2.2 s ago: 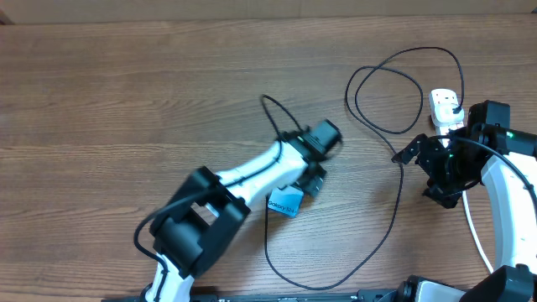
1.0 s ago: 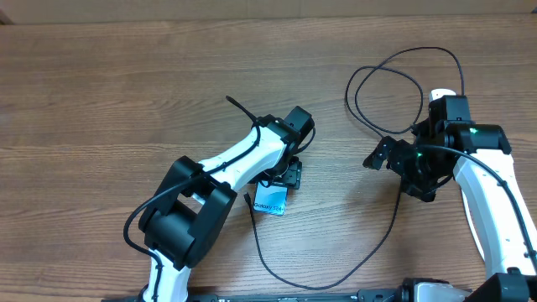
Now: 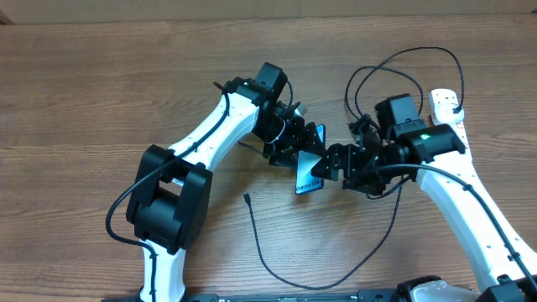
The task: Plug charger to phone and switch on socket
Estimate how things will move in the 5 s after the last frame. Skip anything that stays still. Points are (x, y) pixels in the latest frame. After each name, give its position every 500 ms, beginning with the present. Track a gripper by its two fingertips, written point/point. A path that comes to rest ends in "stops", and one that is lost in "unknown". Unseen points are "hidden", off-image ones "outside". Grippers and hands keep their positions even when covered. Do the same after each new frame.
Galaxy smartphone with blue screen: (310, 159) (315, 161) (317, 164) (321, 148) (326, 132) (319, 103) (313, 82) (315, 73) (316, 72) (316, 75) (315, 77)
robot's left gripper: (300, 164)/(324, 154) (307, 166)/(329, 156) (310, 168)/(332, 160) (322, 154)/(340, 148) (341, 135)/(344, 130) (327, 90)/(326, 92) (322, 81)/(321, 85) (322, 80)/(320, 86) (323, 77)/(322, 80) stops
robot's right gripper: (313, 174)/(341, 184) (307, 178)/(325, 183) (318, 175)/(324, 177) (329, 165)/(329, 165) (334, 148)/(334, 148) (322, 116)/(322, 116) (319, 106)/(319, 106) (321, 93)/(321, 93) (320, 103)/(320, 103) stops

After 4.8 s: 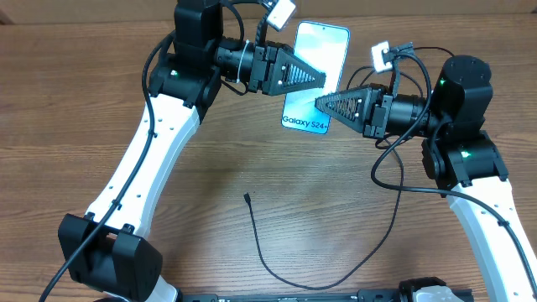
Galaxy smartphone with blue screen: (315, 77) (315, 76) (315, 75) (304, 75) (285, 114) (282, 174) (298, 188) (314, 186) (321, 182) (323, 179) (324, 176)
robot's left gripper: (323, 77)/(322, 79) (323, 76)/(322, 79) (323, 77)/(323, 77) (313, 76)/(313, 76) (291, 112)/(291, 112) (287, 182)/(287, 181) (319, 190)/(319, 190) (329, 186)/(329, 185) (332, 179)/(332, 179) (334, 175)/(334, 174) (334, 175)/(334, 174)
robot's right gripper: (320, 101)/(320, 101) (320, 100)/(320, 100) (320, 99)/(320, 99) (317, 104)/(325, 98) (319, 128)/(340, 135) (364, 146)/(404, 160) (368, 145)/(409, 159) stops

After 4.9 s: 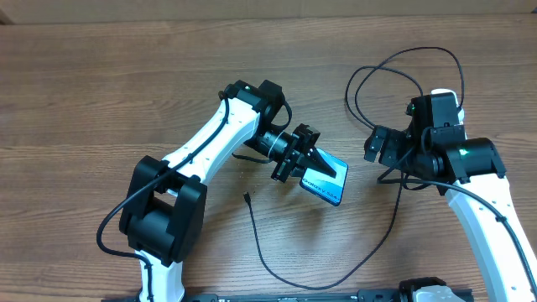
Galaxy smartphone with blue screen: (324, 176) (324, 177) (323, 178) (323, 172) (316, 162) (303, 148) (290, 143) (289, 143) (290, 145) (288, 142) (283, 138)
robot's left gripper: (334, 175)/(334, 175) (332, 176)/(333, 176) (331, 177)/(331, 177) (329, 172)/(329, 171) (320, 160)/(320, 160) (312, 150)/(312, 150) (295, 141)/(295, 141) (295, 143)/(295, 143) (297, 144)/(297, 144) (297, 140)/(297, 140) (288, 134)/(288, 134)

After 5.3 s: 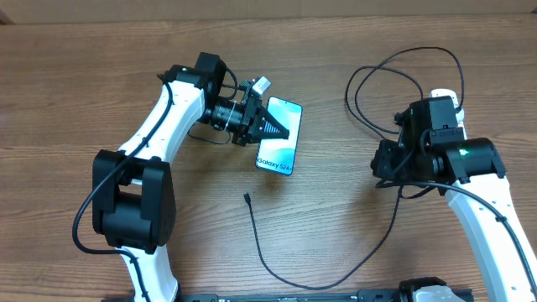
Galaxy smartphone with blue screen: (279, 136) (279, 136) (256, 126) (232, 116) (212, 112) (206, 114) (206, 115) (206, 117) (208, 118) (217, 120) (233, 124)
robot's left gripper: (287, 134)/(287, 134) (287, 134)/(287, 134) (283, 132)/(283, 132) (241, 113)/(241, 112) (211, 109)/(211, 109) (211, 111)/(211, 111) (211, 112)/(211, 112) (211, 113)/(211, 113) (214, 114)/(214, 114) (220, 114)/(220, 113) (243, 120)/(243, 120)
robot's right gripper: (374, 166)/(375, 166) (373, 184)/(373, 184) (338, 195)/(344, 194) (271, 194)/(294, 189) (245, 208)/(264, 201) (243, 215)/(254, 211) (245, 211)/(255, 208) (249, 207)/(249, 207) (260, 199)/(260, 199) (274, 200)/(274, 200) (272, 205)/(272, 205)

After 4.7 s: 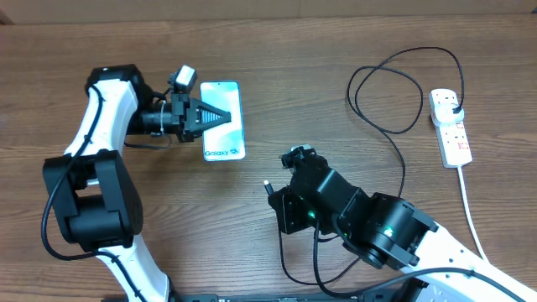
Galaxy smartphone with blue screen: (222, 121) (240, 126) (247, 127) (247, 126) (247, 124) (247, 120) (248, 117) (249, 113) (250, 114) (252, 110) (253, 109)
robot's left gripper: (230, 117)/(230, 117) (247, 122)/(247, 122) (255, 125)/(255, 124) (255, 121)/(255, 121) (255, 119)/(255, 119) (255, 114)/(255, 114) (256, 110)/(256, 110) (255, 111)/(255, 111) (256, 112)/(256, 112) (259, 106)/(259, 106) (259, 106)/(259, 106)
robot's right gripper: (272, 200)/(272, 200) (266, 204)/(266, 204) (263, 204)/(263, 204) (254, 202)/(254, 202) (250, 183)/(250, 183) (253, 174)/(253, 174) (253, 174)/(253, 174) (252, 176)/(252, 176) (255, 170)/(255, 170) (254, 169)/(254, 169) (254, 163)/(254, 163)

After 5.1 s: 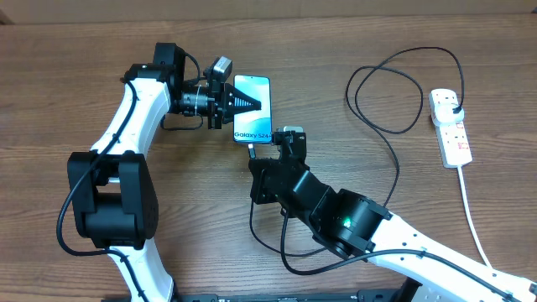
robot's right gripper: (254, 164)/(254, 164) (252, 167)/(252, 167) (250, 167)/(250, 167) (255, 160)/(255, 160) (254, 159)/(254, 159) (256, 159)/(256, 159) (260, 158)/(260, 158) (258, 157)/(258, 157) (251, 153)/(251, 153) (253, 152)/(253, 152) (251, 150)/(256, 150)

